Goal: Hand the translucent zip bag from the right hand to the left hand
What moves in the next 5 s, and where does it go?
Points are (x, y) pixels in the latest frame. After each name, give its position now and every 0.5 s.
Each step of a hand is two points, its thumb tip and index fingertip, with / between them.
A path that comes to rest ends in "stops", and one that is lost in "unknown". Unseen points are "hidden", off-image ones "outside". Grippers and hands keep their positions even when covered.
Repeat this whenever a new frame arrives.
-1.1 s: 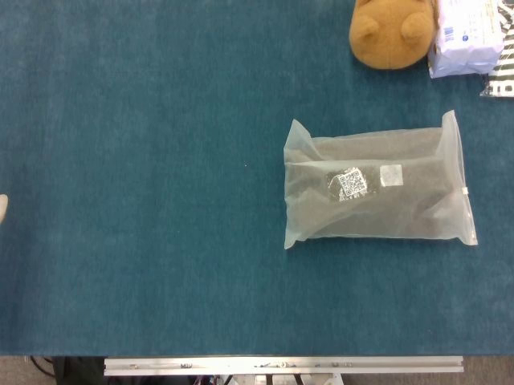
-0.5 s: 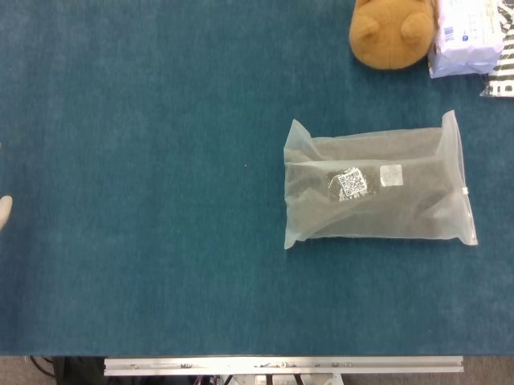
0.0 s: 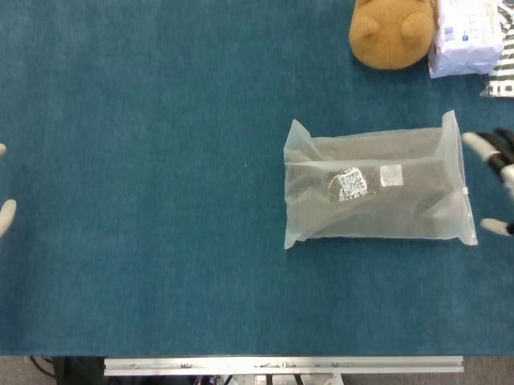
translucent zip bag: (377, 184) (377, 184) (376, 184) (366, 183) (364, 173) (352, 162) (304, 158) (266, 166) (248, 178) (229, 173) (216, 170)
left robot hand: (12, 202)/(4, 148) (6, 206)/(1, 152) (5, 208)/(0, 154) (7, 206)/(0, 152) (25, 190)/(23, 136) (50, 181)/(53, 126) (87, 174)/(95, 116) (108, 167)/(119, 108) (112, 173)/(122, 116) (117, 183)/(126, 127) (131, 193)/(138, 142)
right robot hand: (483, 223)/(464, 136) (444, 218)/(419, 142) (422, 214)/(394, 147) (411, 204)/(388, 152) (410, 192)/(399, 153) (394, 184)/(378, 146) (356, 182)/(335, 145) (318, 188)/(296, 154) (299, 199)/(276, 168) (280, 195)/(257, 163) (260, 192)/(236, 160)

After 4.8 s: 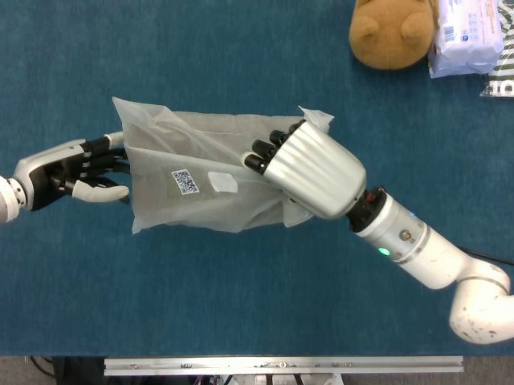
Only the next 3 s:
translucent zip bag: (219, 168) (211, 172) (200, 178) (187, 172) (170, 172) (159, 173) (158, 171)
left robot hand: (127, 191)/(135, 136) (138, 196)/(143, 151) (131, 178)/(133, 154) (115, 168)/(118, 147) (108, 162)/(112, 144) (105, 158)/(109, 141) (103, 155)/(107, 139)
right robot hand: (267, 192)/(244, 160) (248, 192)/(224, 160) (247, 191)/(223, 159) (257, 189)/(224, 148) (280, 187)/(232, 132) (332, 183)/(277, 114) (381, 177)/(333, 106)

